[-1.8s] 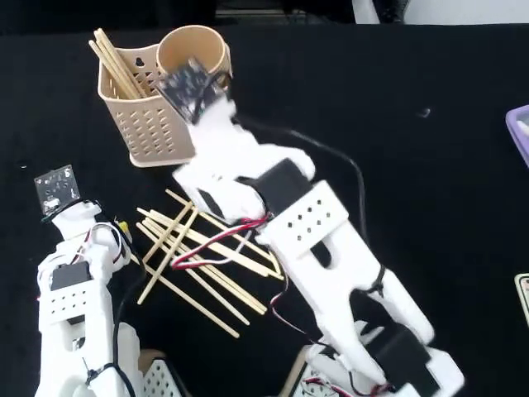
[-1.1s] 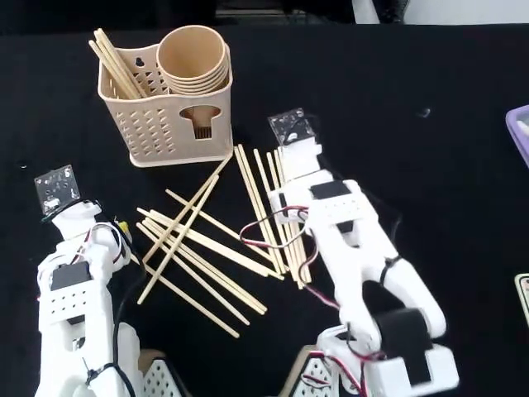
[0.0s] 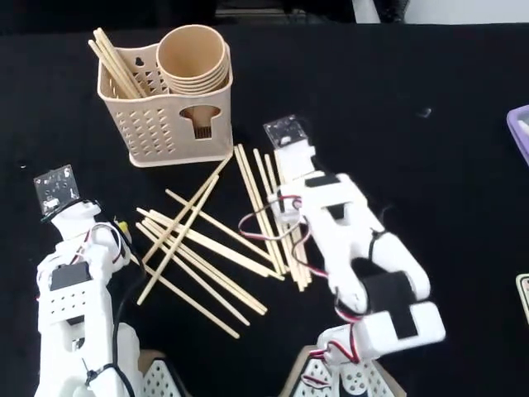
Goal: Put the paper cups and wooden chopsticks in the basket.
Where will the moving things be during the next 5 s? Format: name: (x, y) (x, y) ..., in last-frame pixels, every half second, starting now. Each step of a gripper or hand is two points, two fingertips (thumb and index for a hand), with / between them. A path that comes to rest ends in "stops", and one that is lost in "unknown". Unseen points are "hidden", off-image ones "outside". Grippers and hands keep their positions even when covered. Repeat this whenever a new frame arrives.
wooden chopstick: (291, 218) (290, 218) (304, 200) (307, 174) (186, 87) (125, 50) (108, 50) (120, 78) (123, 86) stops
wooden chopstick: (296, 215) (295, 216) (307, 198) (308, 172) (188, 85) (126, 48) (110, 48) (123, 77) (126, 86) stops
left gripper: (111, 225)/(117, 221) (111, 225)/(117, 221) (111, 225)/(117, 221) (111, 225)/(117, 221) (111, 225)/(117, 221) (111, 225)/(117, 221) (111, 225)/(117, 221) (111, 225)/(117, 221) (112, 227)/(119, 223) (116, 233)/(131, 234) (136, 245)/(165, 254)
right gripper: (284, 213)/(303, 208) (286, 211)/(298, 208) (299, 192)/(309, 189) (300, 164)/(310, 161) (184, 94)/(196, 88) (108, 35)/(118, 29) (89, 33)/(99, 27) (92, 32)/(105, 21) (214, 99)/(230, 90) (297, 179)/(315, 175) (298, 208)/(317, 203)

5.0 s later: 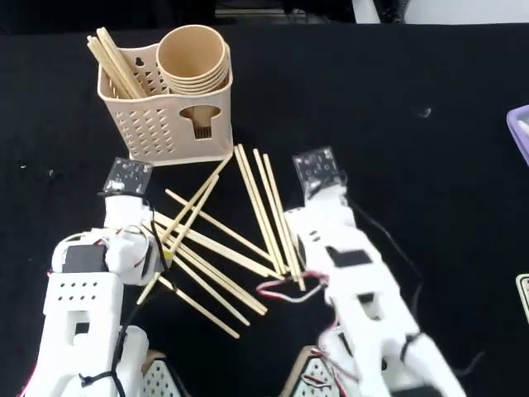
wooden chopstick: (188, 208) (188, 208) (187, 208) (185, 208) (181, 207) (182, 220) (179, 211) (131, 157) (45, 99) (88, 66) (131, 33)
wooden chopstick: (179, 240) (179, 240) (177, 239) (173, 234) (165, 232) (161, 241) (156, 233) (117, 182) (56, 120) (96, 85) (136, 50)
wooden chopstick: (193, 274) (193, 274) (192, 273) (186, 268) (180, 263) stops
left gripper: (136, 245)/(165, 254) (144, 235)/(172, 247) (147, 236)/(172, 248) (152, 235)/(169, 245) (155, 233)/(164, 239) (153, 239)/(161, 246) (144, 234)/(152, 241) (105, 183)/(115, 186) (43, 106)/(58, 101) (83, 68)/(98, 65) (123, 30)/(137, 28)

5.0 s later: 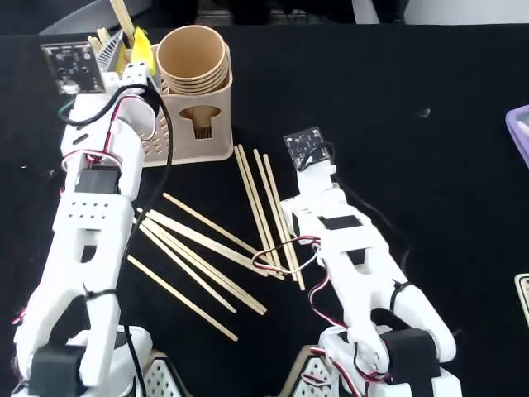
wooden chopstick: (275, 215) (275, 215) (275, 215) (275, 215) (275, 215) (275, 215) (276, 215) (277, 216) (283, 187) (292, 139) (258, 94)
wooden chopstick: (284, 222) (284, 222) (284, 222) (284, 222) (284, 222) (284, 222) (285, 222) (286, 223) (291, 196) (300, 152) (265, 107)
wooden chopstick: (131, 33) (134, 49) (137, 66) (139, 79) stops
wooden chopstick: (136, 50) (132, 64) (129, 77) (125, 89) stops
left gripper: (123, 30)/(137, 28) (114, 37)/(132, 34) (105, 45)/(127, 39) (94, 50)/(120, 43) (97, 129)/(123, 126) (95, 194)/(114, 191) (95, 208)/(111, 205) (97, 211)/(111, 209) stops
right gripper: (298, 217)/(317, 212) (297, 215)/(316, 210) (296, 214)/(315, 209) (296, 213)/(315, 208) (296, 213)/(315, 208) (297, 217)/(316, 212) (289, 217)/(305, 212) (279, 217)/(291, 212) (281, 192)/(292, 188) (291, 151)/(303, 147) (253, 100)/(265, 96)

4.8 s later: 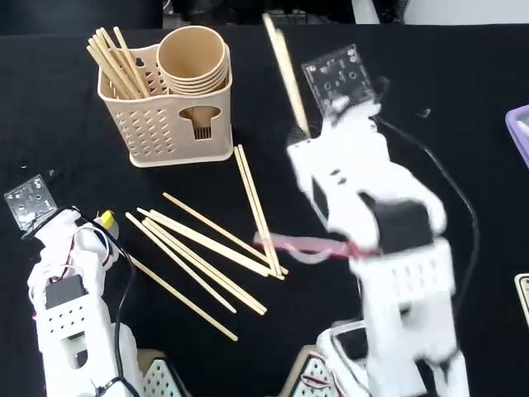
wooden chopstick: (298, 111) (199, 69) (117, 35) (107, 41) (110, 53) (117, 75) (122, 93) stops
wooden chopstick: (305, 125) (205, 80) (122, 44) (109, 49) (108, 60) (116, 80) (122, 96) stops
wooden chopstick: (255, 212) (255, 212) (255, 212) (255, 212) (255, 212) (255, 212) (255, 212) (255, 212) (258, 211) (271, 199) (290, 181)
wooden chopstick: (260, 210) (260, 210) (260, 210) (260, 210) (260, 210) (260, 210) (260, 210) (260, 210) (263, 209) (276, 198) (293, 179)
right gripper: (298, 127)/(309, 123) (187, 61)/(199, 56) (96, 10)/(108, 3) (90, 25)/(104, 16) (111, 58)/(131, 45) (164, 114)/(184, 103) (215, 175)/(234, 165) (241, 208)/(261, 199) (252, 207)/(268, 201) (266, 192)/(278, 188) (283, 169)/(294, 166)

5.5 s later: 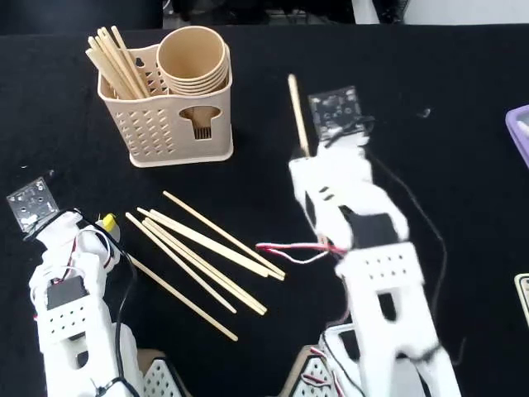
wooden chopstick: (308, 163) (249, 119) (152, 66) (128, 51) (126, 56) (137, 74) (140, 78) stops
wooden chopstick: (310, 161) (252, 117) (155, 65) (130, 50) (129, 54) (143, 71) (145, 74) stops
right gripper: (300, 146)/(311, 144) (238, 105)/(251, 102) (140, 59)/(154, 53) (109, 30)/(122, 25) (109, 35)/(121, 29) (128, 62)/(142, 55) (162, 126)/(175, 116) (199, 200)/(212, 186) (229, 258)/(241, 242) (231, 257)/(243, 241) (233, 256)/(245, 240)
human hand: outside outside outside outside outside (107, 27)/(96, 34) outside outside outside outside (197, 53)/(179, 63)

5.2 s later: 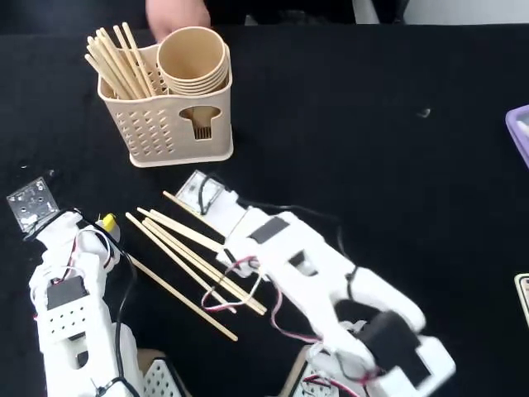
wooden chopstick: (224, 233) (223, 236) (226, 239) (226, 241) (222, 243) (218, 245) (223, 235) (181, 205) (136, 136) (107, 63) (106, 41)
wooden chopstick: (217, 245) (217, 245) (216, 245) (216, 246) (214, 245) (210, 244) (216, 232) (170, 203) (125, 133) (98, 61) (99, 39)
right gripper: (234, 256)/(246, 239) (233, 257)/(243, 244) (232, 259)/(241, 246) (230, 259)/(238, 248) (227, 259)/(235, 249) (226, 258)/(232, 250) (223, 243)/(231, 236) (187, 219)/(194, 210) (130, 144)/(142, 133) (86, 59)/(101, 47) (83, 30)/(96, 19)
human hand: (197, 53)/(179, 63) (172, 44)/(155, 52) outside outside outside outside outside outside outside outside outside

